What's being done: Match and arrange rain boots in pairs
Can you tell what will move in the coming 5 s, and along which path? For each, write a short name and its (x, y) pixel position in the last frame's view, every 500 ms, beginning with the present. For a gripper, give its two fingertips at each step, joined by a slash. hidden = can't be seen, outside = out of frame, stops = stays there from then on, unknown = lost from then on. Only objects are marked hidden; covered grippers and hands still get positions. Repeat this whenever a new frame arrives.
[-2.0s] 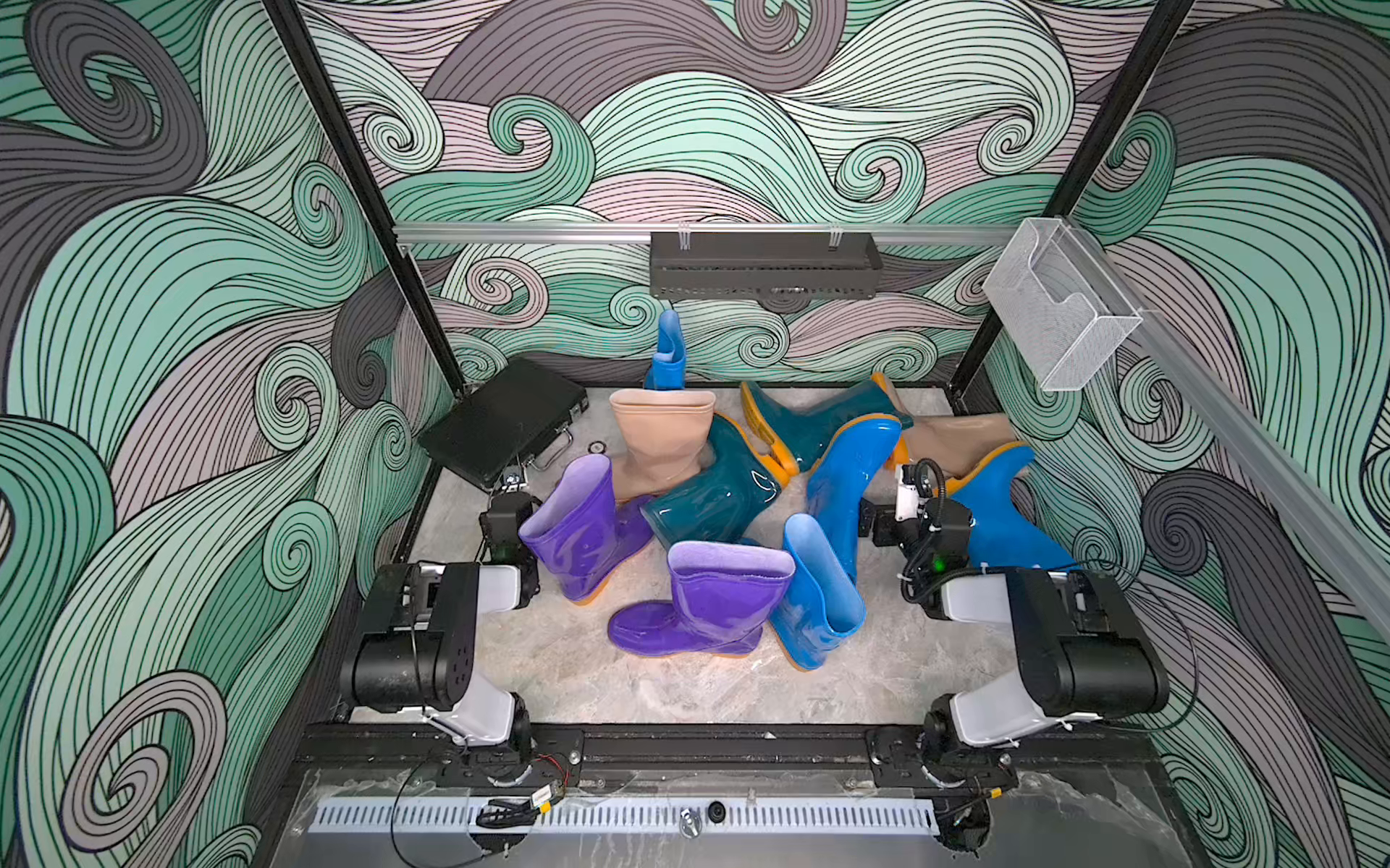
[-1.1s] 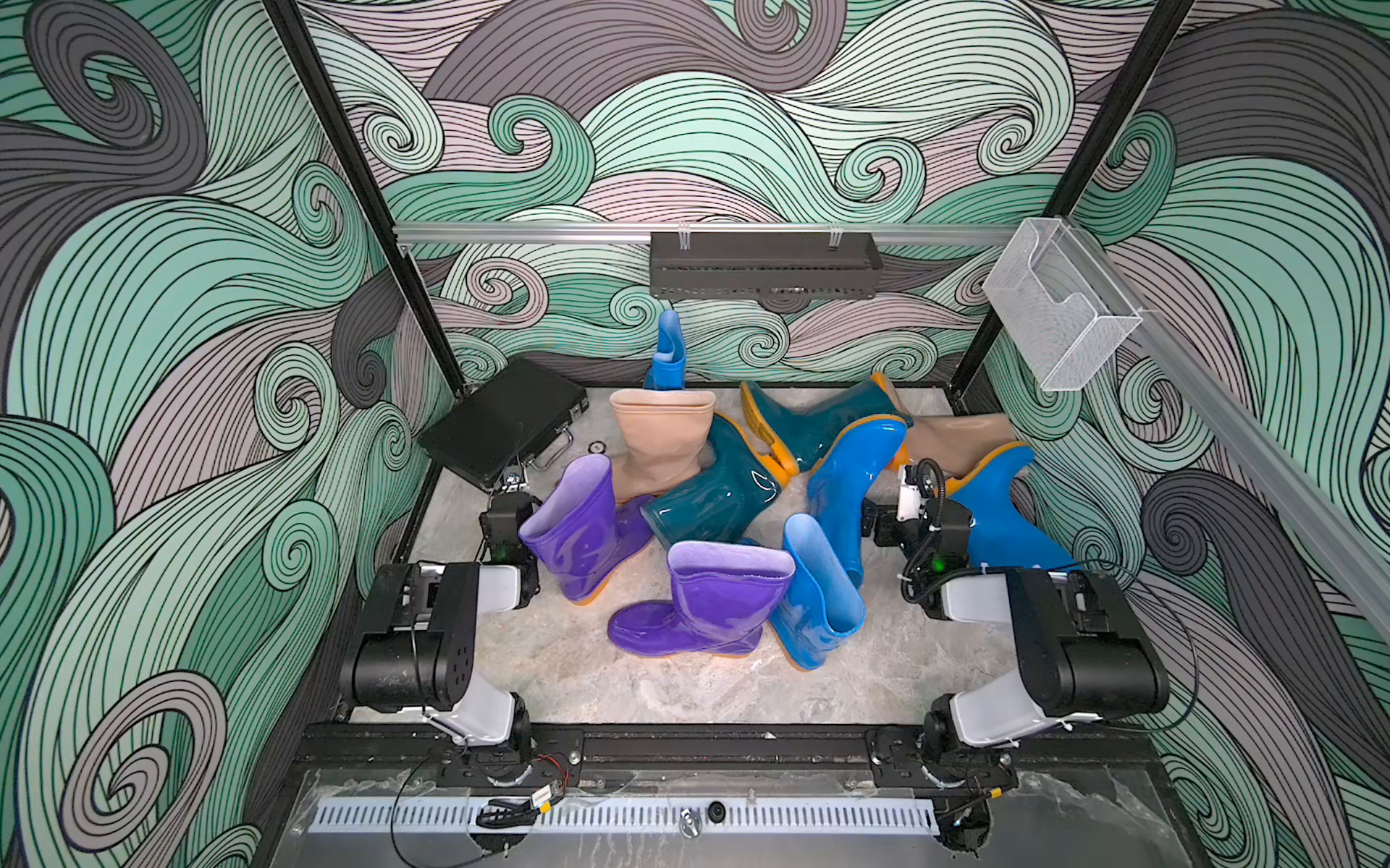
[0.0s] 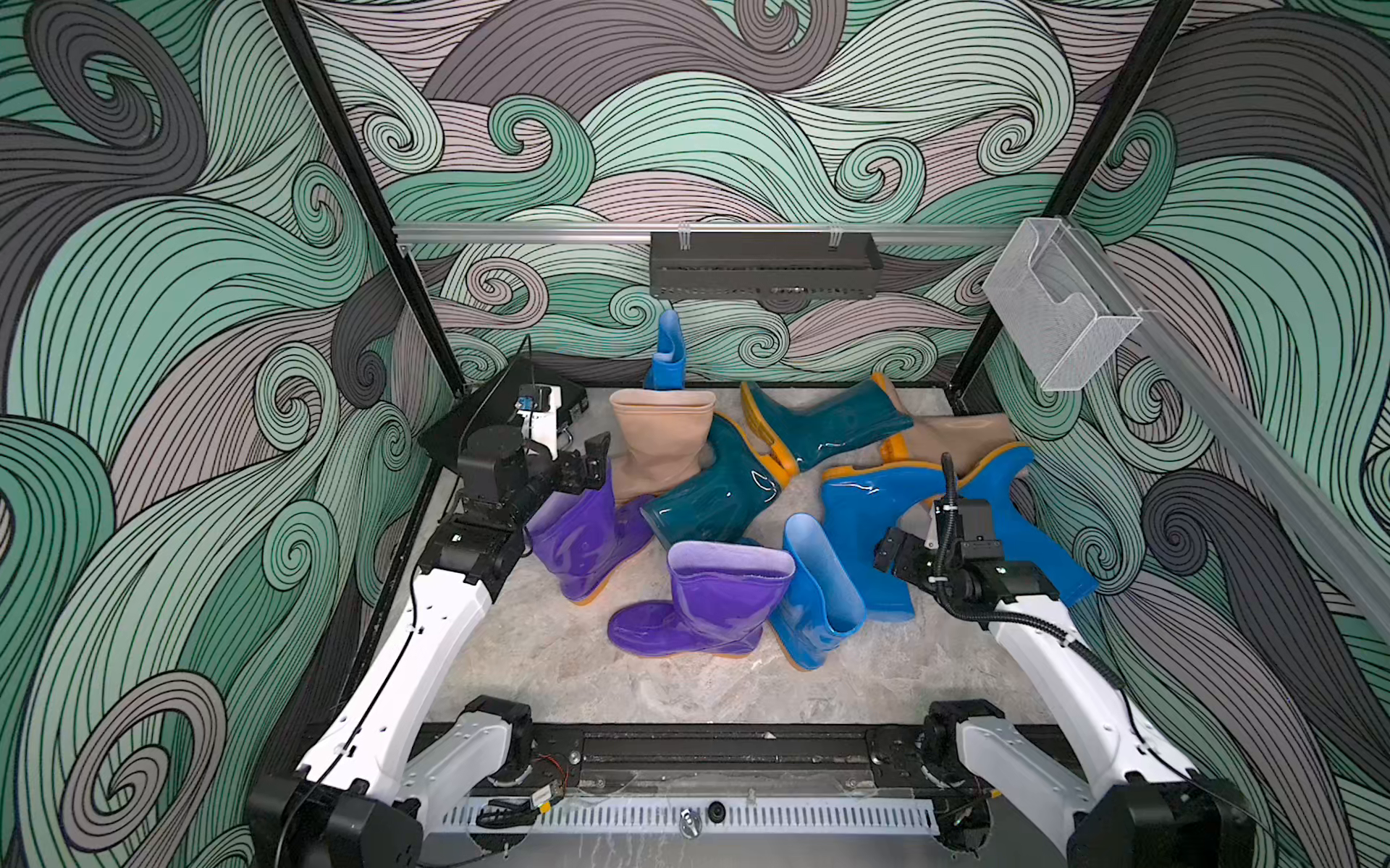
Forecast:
blue rain boot with orange sole: (873, 529) (874, 520) (877, 515) (892, 524) (886, 472) (879, 486) (875, 454) (854, 475) (829, 485) stops
robot's left gripper: (551, 429)/(607, 437) (637, 404)/(689, 432) (771, 388)/(811, 442) (822, 416)/(851, 477) (794, 417)/(818, 471) (805, 438)/(824, 491) (822, 450)/(825, 458) (829, 472)/(831, 473) (826, 474)/(828, 475) (820, 441)/(866, 453) (706, 393)/(755, 401)
robot's right gripper: (876, 548)/(929, 573) (866, 582)/(900, 601) (888, 514)/(890, 515) (894, 467)/(896, 468) (887, 455)/(888, 456) (886, 432)/(888, 433) (888, 420)/(889, 421) (864, 417)/(896, 431) (905, 451)/(964, 465) (885, 444)/(937, 469) (813, 459)/(868, 471)

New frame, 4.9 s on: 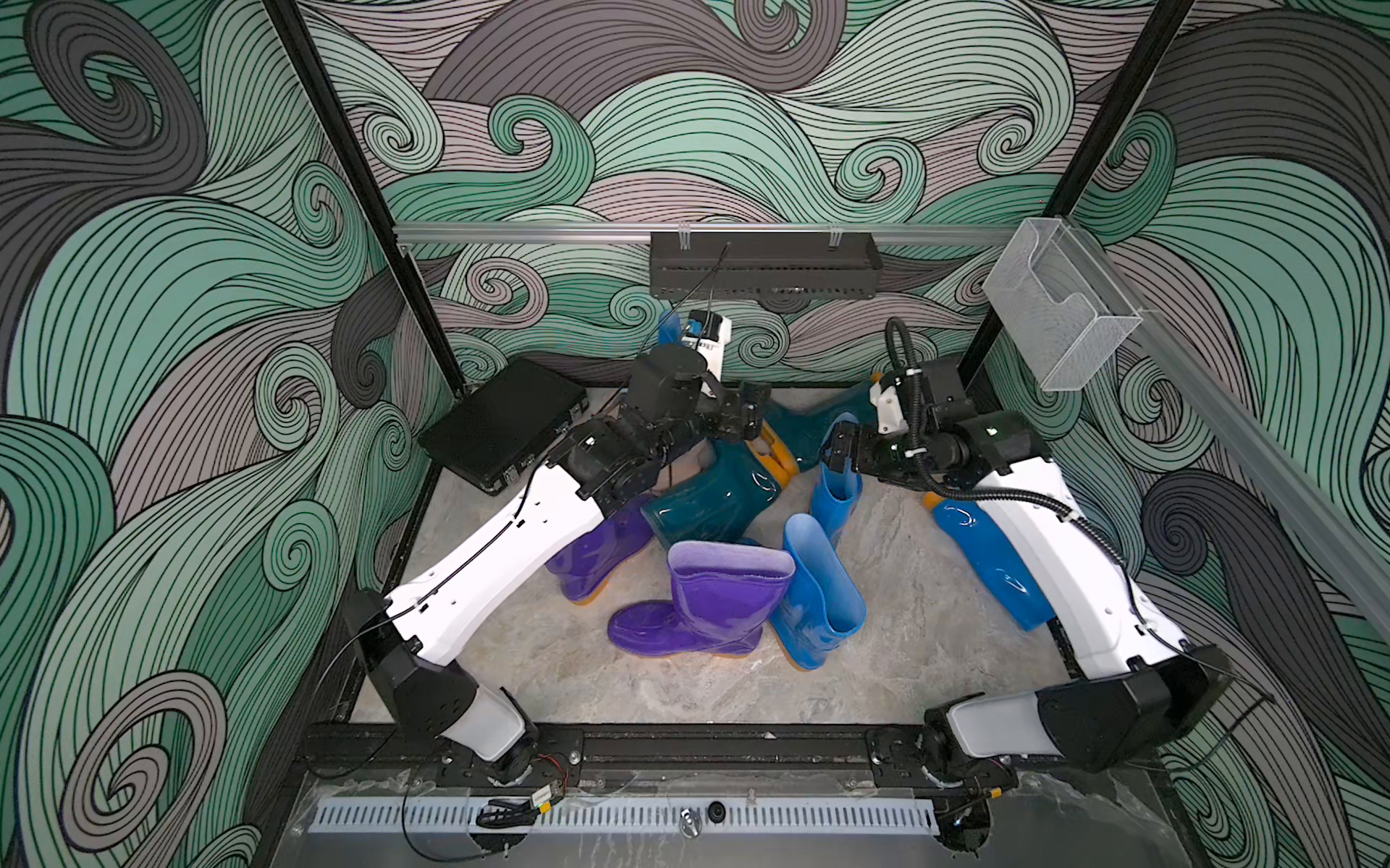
blue rain boot with orange sole: (836, 484) (842, 496) (857, 512) (873, 516) stops
blue rain boot with orange sole: (1001, 540) (1001, 540) (1001, 540) (1001, 540) (1001, 540) (1000, 533) (997, 528) (994, 521) (986, 498) (990, 506) (975, 526)
robot's left gripper: (724, 382)/(774, 392) (689, 418)/(736, 427) (682, 416)/(728, 423) (680, 417)/(727, 424) (686, 419)/(732, 427) (695, 422)/(739, 431) (699, 429)/(743, 438) (698, 425)/(742, 433) (697, 420)/(741, 427) (698, 422)/(742, 429) (697, 434)/(741, 440)
robot's right gripper: (822, 454)/(876, 469) (831, 471)/(851, 472) (874, 482)/(876, 482) (886, 488)/(891, 486) (975, 499)/(1047, 524) (985, 584)/(1013, 646) (1003, 583)/(1013, 644) (1008, 598)/(1013, 621) (1035, 559)/(1036, 561) (1017, 504)/(1018, 504) (965, 527)/(967, 527)

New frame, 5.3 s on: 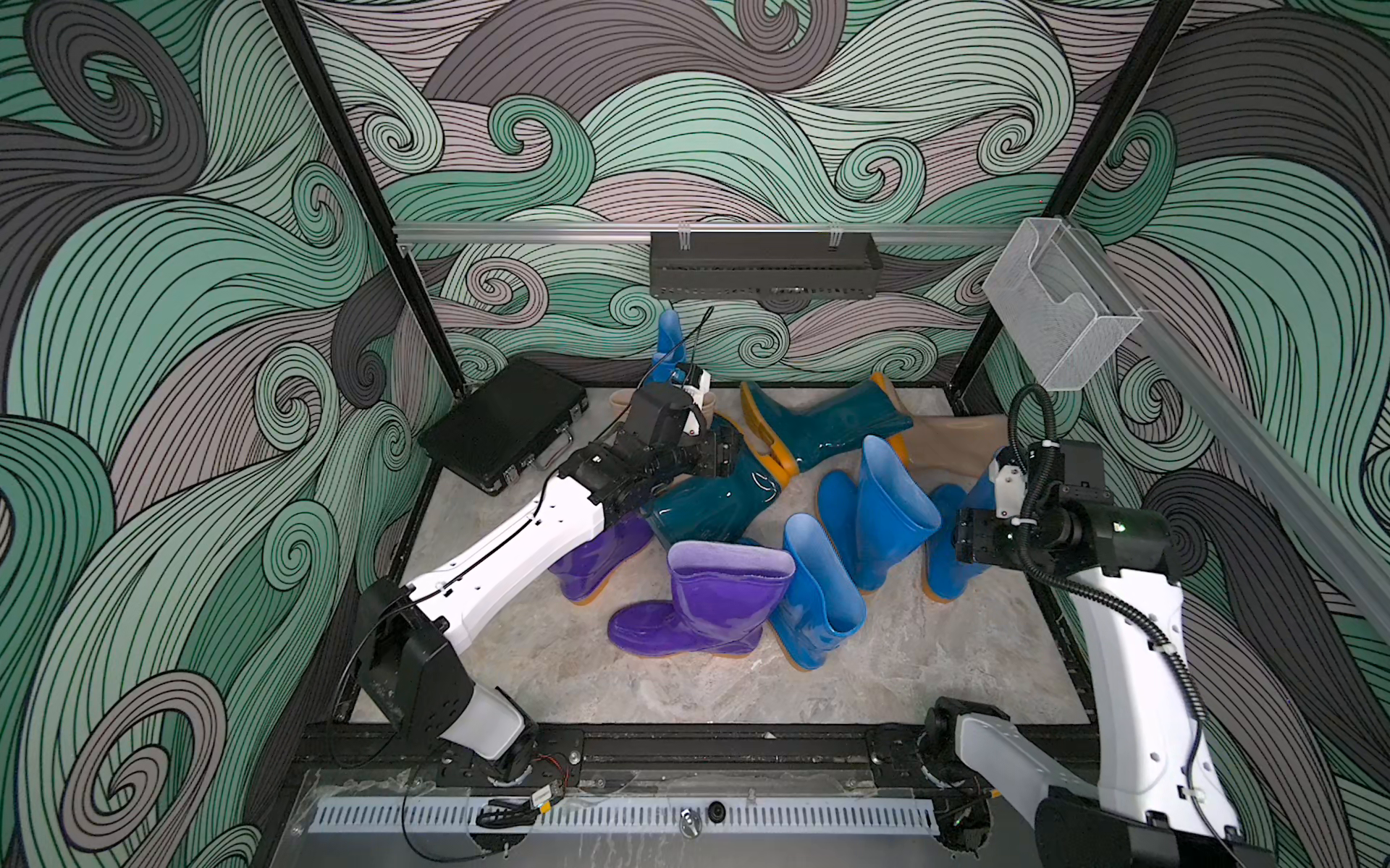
robot's left gripper: (697, 433)/(740, 439) (696, 432)/(740, 440) (685, 425)/(728, 433) (681, 421)/(724, 428) (687, 423)/(729, 431) (732, 406)/(772, 420) (736, 413)/(778, 431) (730, 414)/(771, 436) (669, 391)/(715, 401) stops
robot's right gripper: (954, 539)/(1007, 546) (971, 507)/(1046, 528) (983, 516)/(986, 516) (976, 523)/(978, 523) (968, 508)/(970, 508) (979, 534)/(982, 534) (955, 495)/(1020, 492) (865, 503)/(918, 481) (822, 565)/(872, 532) (805, 595)/(850, 565) (821, 565)/(823, 564)

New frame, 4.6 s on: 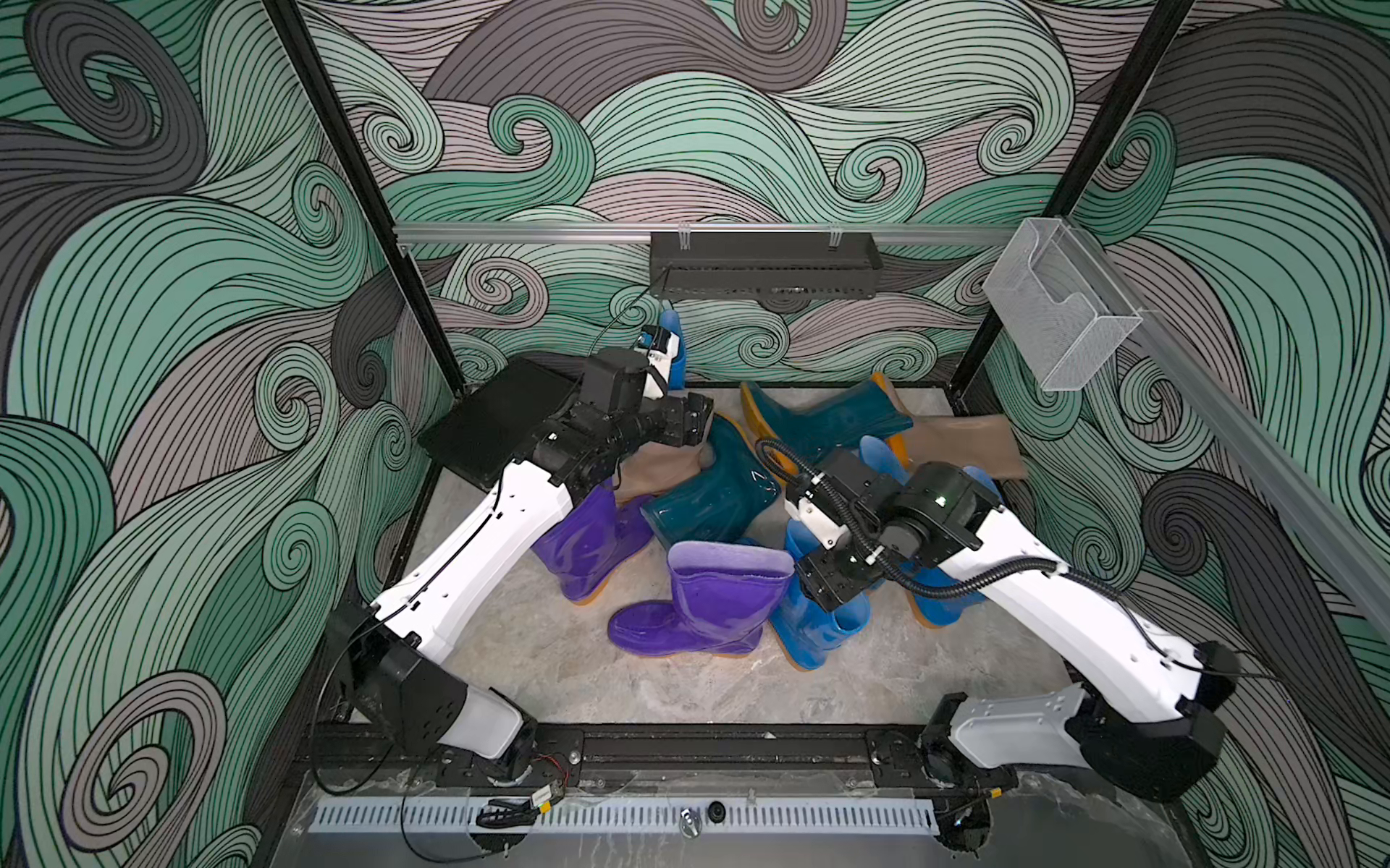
blue rain boot with orange sole: (817, 595) (817, 564) (838, 425) (926, 393) (976, 420) (1005, 475) (1005, 524) (1001, 538) (998, 552) (1003, 559) (1009, 554)
robot's left gripper: (664, 395)/(710, 404) (665, 393)/(711, 401) (664, 392)/(710, 399) (669, 409)/(713, 414) (677, 416)/(719, 420) (687, 427)/(728, 430) (687, 427)/(728, 430) (687, 428)/(728, 430) (688, 429)/(729, 432) (690, 427)/(731, 429) (681, 403)/(726, 409)
robot's right gripper: (806, 592)/(845, 566) (825, 548)/(827, 546) (881, 422)/(884, 421) (976, 333)/(979, 333) (1058, 360)/(1061, 361) (1077, 445)/(1080, 446) (1052, 499)/(1055, 500) (1045, 524)/(1047, 526) (1013, 524)/(1016, 524) (1018, 532)/(1020, 532) (999, 498)/(1069, 500)

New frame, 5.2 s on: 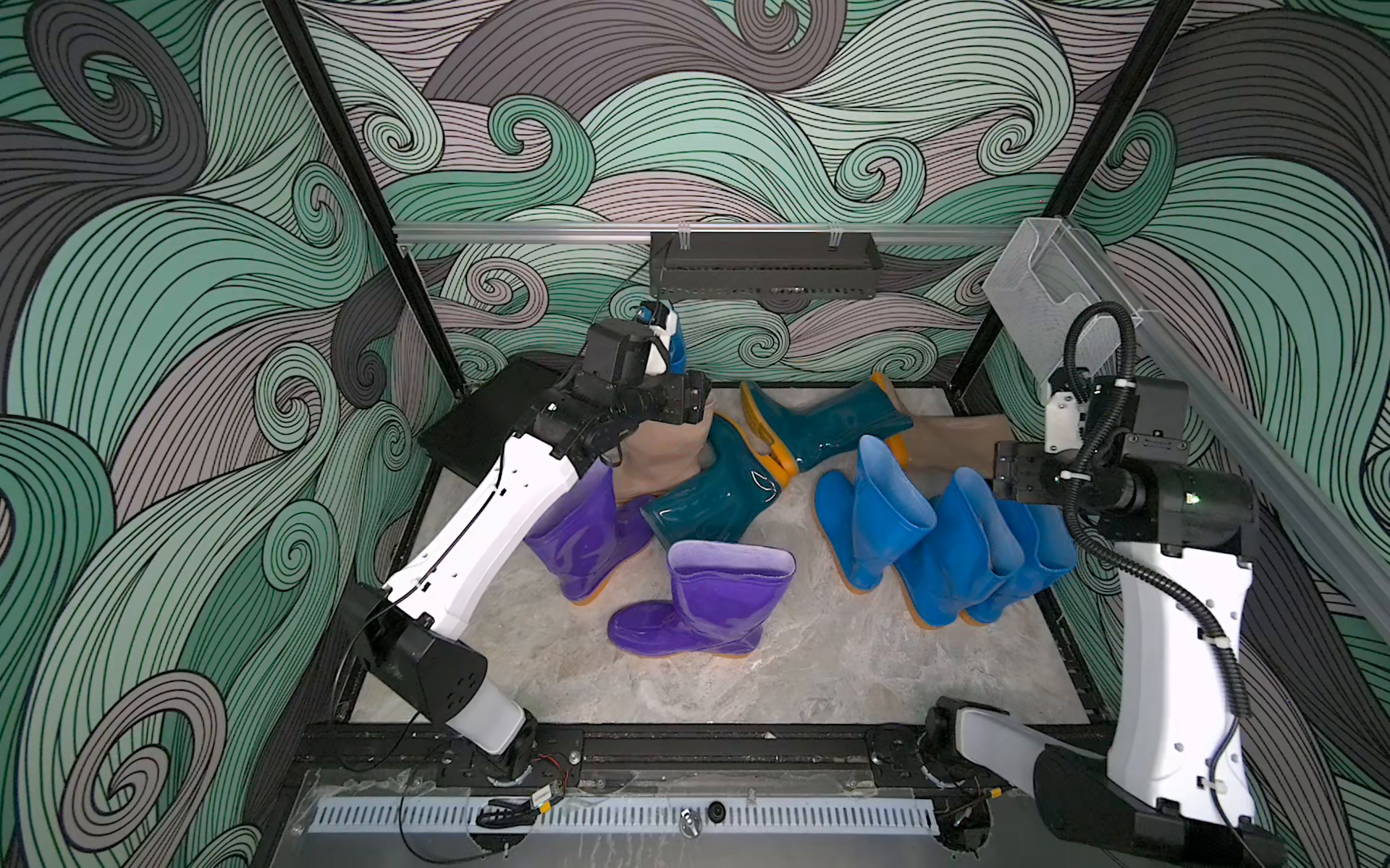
blue rain boot with orange sole: (667, 365) (667, 365) (667, 365) (676, 365) (721, 374) (740, 383) (779, 414) (786, 465) (801, 514) (806, 535) (801, 553)
robot's left gripper: (658, 379)/(707, 386) (641, 350)/(690, 357) (673, 360)/(675, 360) (690, 338)/(693, 338) (717, 316)/(719, 315) (757, 323)/(759, 323) (787, 364)/(789, 364) (808, 420)/(810, 420) (828, 474)/(831, 475) (811, 497)/(841, 505) (801, 450)/(849, 467)
robot's right gripper: (996, 465)/(1069, 468) (888, 435)/(949, 424) (848, 434)/(903, 422) (806, 414)/(857, 397) (778, 402)/(828, 382) (841, 418)/(902, 398) (901, 440)/(972, 427) (908, 450)/(977, 440) (907, 463)/(974, 455) (905, 473)/(972, 464) (879, 472)/(935, 465)

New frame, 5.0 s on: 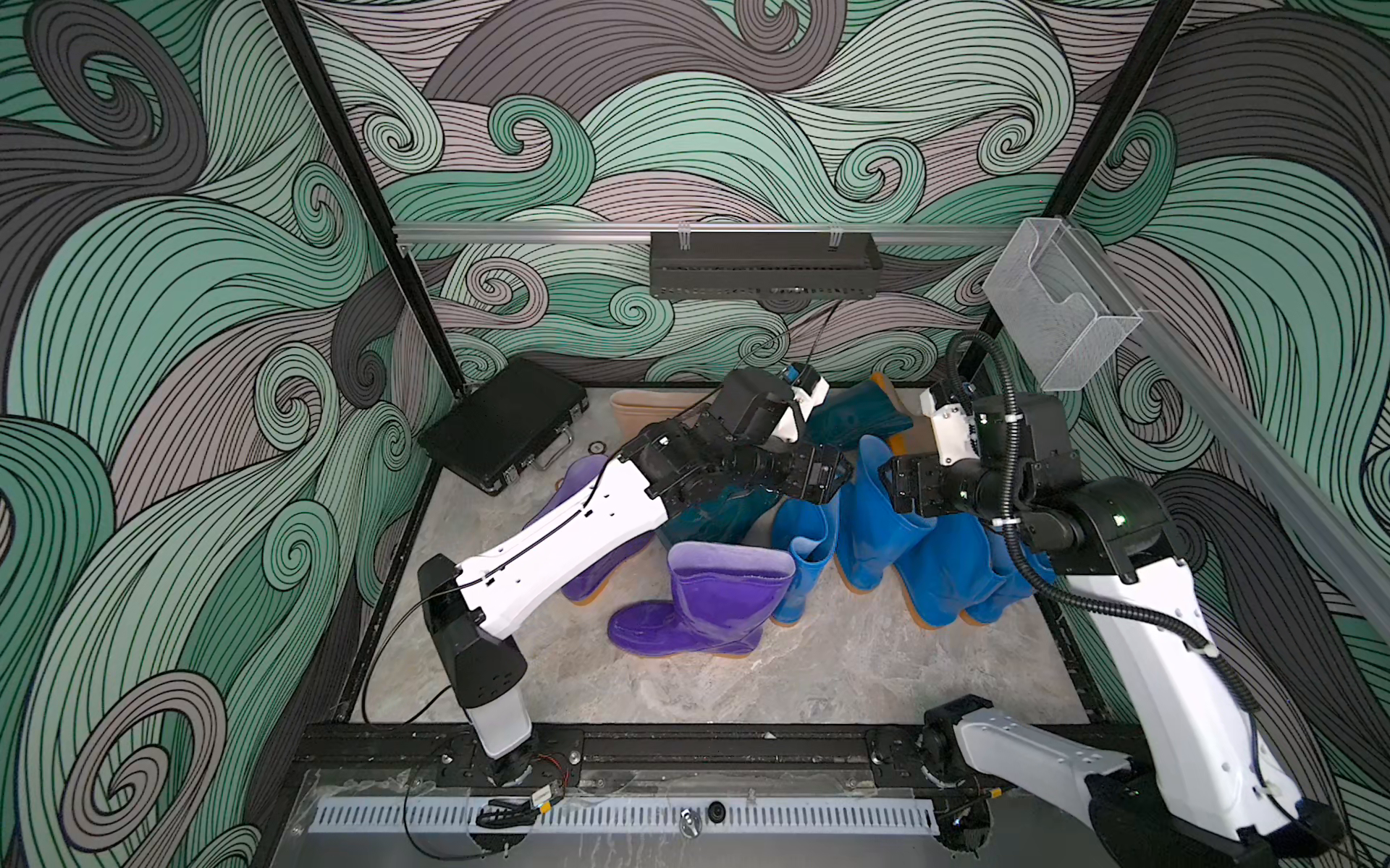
blue rain boot with orange sole: (873, 516) (873, 516) (873, 516) (873, 516) (873, 516) (873, 516) (873, 516) (868, 516) (854, 515) (840, 515) (832, 514)
blue rain boot with orange sole: (801, 553) (801, 553) (805, 553) (822, 554) (825, 555) (838, 499) (865, 369) (842, 331) (846, 348) (851, 365) (854, 375)
robot's left gripper: (802, 455)/(850, 472) (721, 396)/(770, 405) (688, 417)/(736, 423) (666, 407)/(714, 411) (676, 401)/(723, 405) (710, 371)/(759, 379) (762, 383)/(812, 401) (835, 464)/(889, 491) (862, 468)/(905, 487) (856, 484)/(857, 485) (813, 496)/(815, 496)
robot's right gripper: (880, 473)/(938, 465) (815, 506)/(864, 497) (819, 514)/(821, 513) (847, 510)/(854, 507) (815, 529)/(858, 518) (856, 482)/(858, 481) (912, 341)/(915, 340) (912, 288)/(915, 287) (896, 310)/(899, 310) (885, 323)/(888, 322) (896, 340)/(899, 340)

